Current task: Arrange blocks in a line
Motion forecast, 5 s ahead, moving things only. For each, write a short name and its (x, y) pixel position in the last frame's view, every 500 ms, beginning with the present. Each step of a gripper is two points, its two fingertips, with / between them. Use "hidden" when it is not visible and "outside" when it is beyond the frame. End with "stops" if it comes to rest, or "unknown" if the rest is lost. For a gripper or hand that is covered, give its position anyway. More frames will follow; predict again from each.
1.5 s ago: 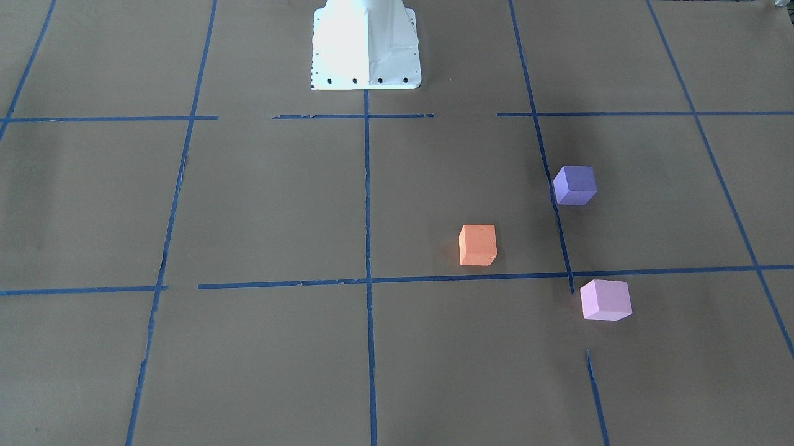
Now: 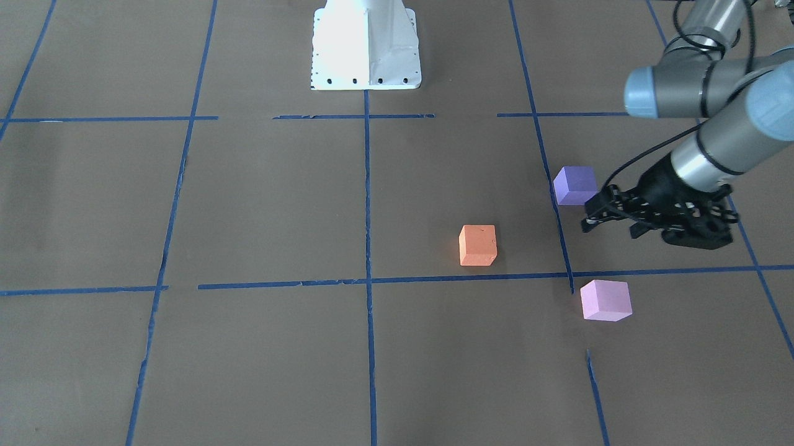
orange block: (478, 244) (478, 245) (478, 245) (477, 246) (476, 248) (533, 237) (592, 227) stops
black robot gripper: (634, 235)/(641, 209) (577, 242)/(582, 217) (519, 248)/(523, 225) (479, 253)/(481, 232) (478, 253)/(480, 236) (536, 242)/(536, 227) (597, 232)/(593, 217) (609, 231)/(603, 210) outside outside outside

